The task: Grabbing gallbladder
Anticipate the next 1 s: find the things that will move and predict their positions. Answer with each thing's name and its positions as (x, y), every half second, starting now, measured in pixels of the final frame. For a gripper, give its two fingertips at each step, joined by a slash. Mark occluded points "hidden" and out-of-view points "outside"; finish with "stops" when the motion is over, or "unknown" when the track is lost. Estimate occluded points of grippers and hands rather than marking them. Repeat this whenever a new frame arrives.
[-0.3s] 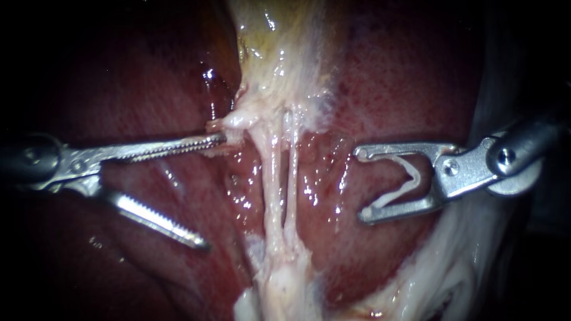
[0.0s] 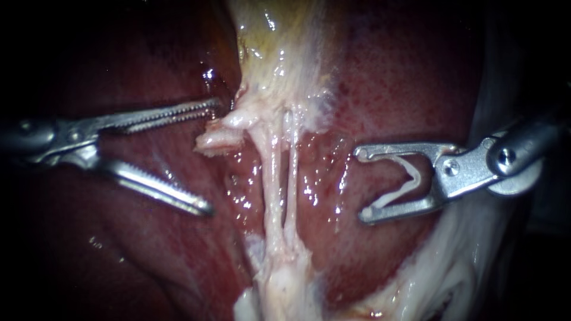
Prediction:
left gripper: (219, 105)/(212, 211) (241, 83)/(236, 171) (248, 114)/(247, 127)

